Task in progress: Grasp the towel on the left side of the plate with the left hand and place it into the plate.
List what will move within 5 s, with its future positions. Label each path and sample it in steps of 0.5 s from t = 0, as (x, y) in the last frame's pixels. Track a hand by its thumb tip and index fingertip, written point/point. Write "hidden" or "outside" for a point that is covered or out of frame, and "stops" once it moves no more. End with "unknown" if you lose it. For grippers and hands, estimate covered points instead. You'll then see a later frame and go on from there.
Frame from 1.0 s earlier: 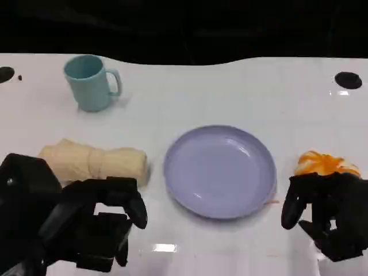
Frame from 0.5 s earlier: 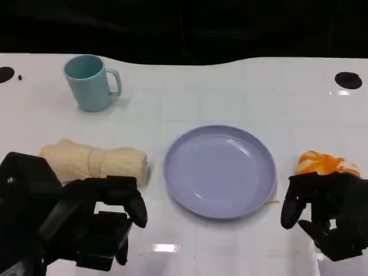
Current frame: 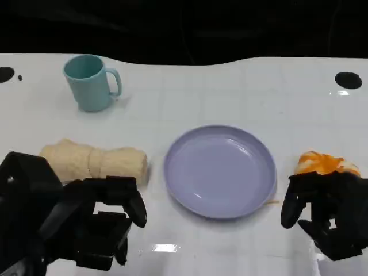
rolled beige towel: (93, 164) (93, 164) (93, 164) (93, 164) (93, 164) (90, 164) (86, 168) (113, 136) (175, 137) (196, 148) (218, 159)
left black robot hand: (122, 263)/(142, 225) (135, 241)/(160, 202) (124, 214)/(142, 151) (117, 198)/(131, 134) (110, 188)/(124, 139) (99, 180)/(115, 149) (96, 181)/(109, 158) (116, 155)/(133, 125) (179, 158)/(196, 125) (197, 168)/(218, 126) (214, 178)/(240, 126)
right black robot hand: (298, 221)/(286, 227) (298, 222)/(285, 228) (293, 222)/(281, 227) (291, 222)/(278, 227) stops

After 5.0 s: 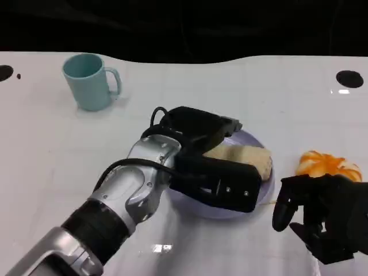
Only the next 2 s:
left black robot hand: (214, 178)/(240, 126) (194, 171)/(225, 123) (162, 196)/(197, 169) (139, 244)/(163, 206) (125, 272)/(142, 228)

